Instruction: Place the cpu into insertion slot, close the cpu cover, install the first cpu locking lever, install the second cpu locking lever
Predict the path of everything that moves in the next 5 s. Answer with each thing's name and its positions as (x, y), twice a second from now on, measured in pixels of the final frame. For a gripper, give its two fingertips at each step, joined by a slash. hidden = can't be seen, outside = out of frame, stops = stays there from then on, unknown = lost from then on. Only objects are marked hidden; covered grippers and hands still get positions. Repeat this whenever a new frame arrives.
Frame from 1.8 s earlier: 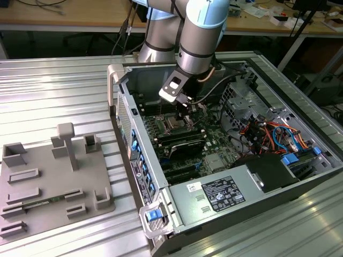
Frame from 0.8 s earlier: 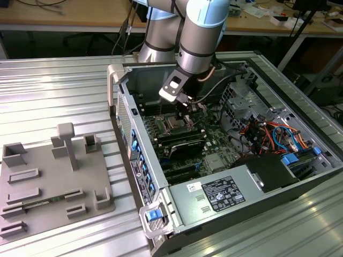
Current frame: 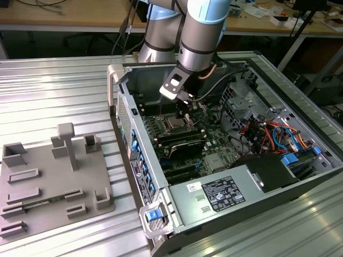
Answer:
gripper: (181, 115)/(181, 115) (182, 113)/(182, 113) (182, 113)/(182, 113) (183, 113)/(182, 113) (185, 113)/(185, 113) (187, 113)/(186, 112) (187, 111)/(187, 111) (189, 111)/(188, 111) (192, 110)/(192, 110) stops

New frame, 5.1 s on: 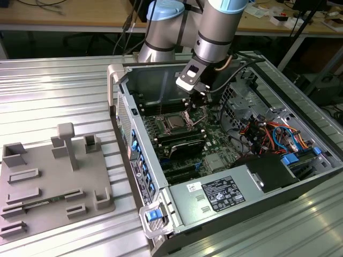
gripper: (194, 108)/(194, 108) (195, 108)/(195, 107) (197, 105)/(197, 105) (202, 104)/(202, 104) (205, 103)/(205, 103) (208, 103)/(208, 102) (211, 102)/(211, 102) (214, 102)/(214, 102) (213, 104)/(213, 104) stops

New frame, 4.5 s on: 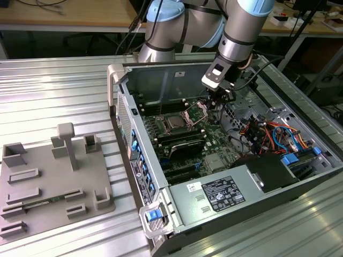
gripper: (212, 105)/(212, 105) (212, 105)/(212, 105) (211, 105)/(211, 105) (211, 105)/(211, 105) (210, 105)/(210, 105) (208, 106)/(208, 106) (207, 106)/(207, 106) stops

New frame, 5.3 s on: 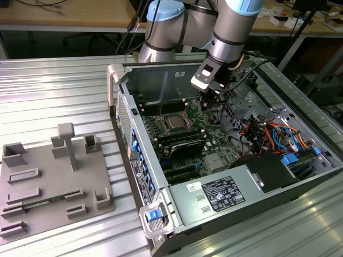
gripper: (204, 106)/(204, 106) (204, 107)/(204, 106) (204, 107)/(204, 106) (203, 107)/(203, 107) (202, 107)/(202, 107) (202, 107)/(202, 107) (201, 107)/(201, 107) (200, 107)/(200, 107) stops

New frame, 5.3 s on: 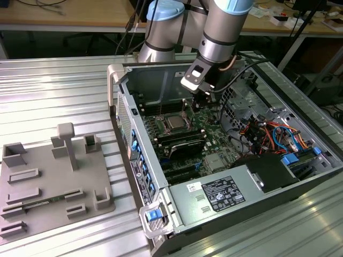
metal CPU socket cover: (188, 111) (185, 114) (182, 117) (178, 120) stops
gripper: (197, 108)/(197, 108) (196, 108)/(196, 108) (195, 108)/(195, 108) (195, 108)/(195, 108) (193, 109)/(193, 108) (192, 109)/(192, 109) (190, 109)/(190, 109) (189, 110)/(189, 109) (186, 110)/(186, 110) (184, 111)/(184, 110) (181, 111)/(181, 111)

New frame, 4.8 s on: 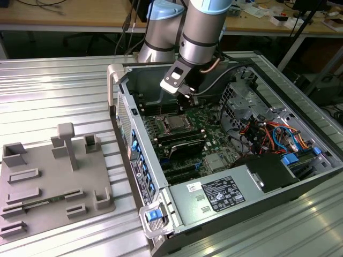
gripper: (182, 111)/(182, 111) (179, 112)/(179, 112) (175, 113)/(175, 112) (175, 113)/(175, 113) (175, 113)/(174, 113) (174, 115)/(174, 114) (173, 117)/(173, 117) (172, 120)/(172, 120) stops

